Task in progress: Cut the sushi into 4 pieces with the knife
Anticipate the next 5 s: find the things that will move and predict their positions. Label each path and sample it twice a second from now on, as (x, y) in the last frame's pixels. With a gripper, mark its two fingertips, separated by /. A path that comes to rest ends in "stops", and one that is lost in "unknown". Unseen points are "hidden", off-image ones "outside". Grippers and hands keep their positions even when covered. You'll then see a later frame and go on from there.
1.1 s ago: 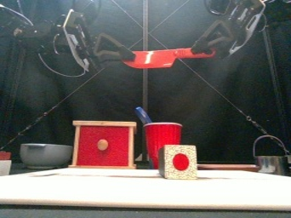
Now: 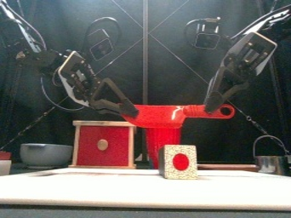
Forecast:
red plastic knife: (173, 115) (176, 122) (178, 128) (181, 135) (181, 143) (182, 156) (183, 151) (184, 142) (185, 132) (186, 131) (187, 153)
left gripper: (138, 114)/(135, 112) (140, 121)/(137, 119) (142, 129)/(139, 126) (143, 138)/(140, 135) (142, 149)/(139, 146) (142, 158)/(139, 155) (142, 153)/(140, 149) (143, 143)/(140, 140) (144, 133)/(141, 130) (144, 132)/(141, 129) (141, 158)/(139, 155)
right gripper: (208, 112)/(205, 110) (213, 119)/(209, 116) (217, 125)/(214, 122) (221, 131)/(217, 128) (220, 137)/(217, 134) (222, 153)/(218, 149) (224, 149)/(220, 145) (226, 139)/(222, 136) (227, 129)/(223, 126) (230, 129)/(226, 126) (232, 149)/(227, 145)

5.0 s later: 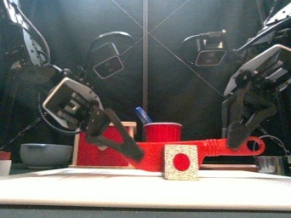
red plastic knife: (187, 153) (190, 159) (185, 144) (184, 127) (190, 126) (194, 129) (194, 129) (191, 126) (192, 128) (191, 139) (193, 155)
left gripper: (141, 158)/(139, 155) (144, 162)/(141, 159) (143, 147)/(140, 144) (143, 130)/(140, 127) (145, 128)/(142, 125) (147, 130)/(144, 128) (145, 129)/(142, 127) (142, 129)/(140, 127) (142, 130)/(139, 127) (140, 143)/(138, 140) (141, 160)/(138, 156)
right gripper: (232, 149)/(227, 145) (234, 159)/(229, 155) (228, 143)/(223, 139) (226, 123)/(223, 120) (235, 122)/(231, 119) (241, 128)/(235, 125) (241, 130)/(235, 126) (236, 123)/(231, 120) (239, 126)/(233, 123) (240, 137)/(234, 133) (243, 153)/(236, 149)

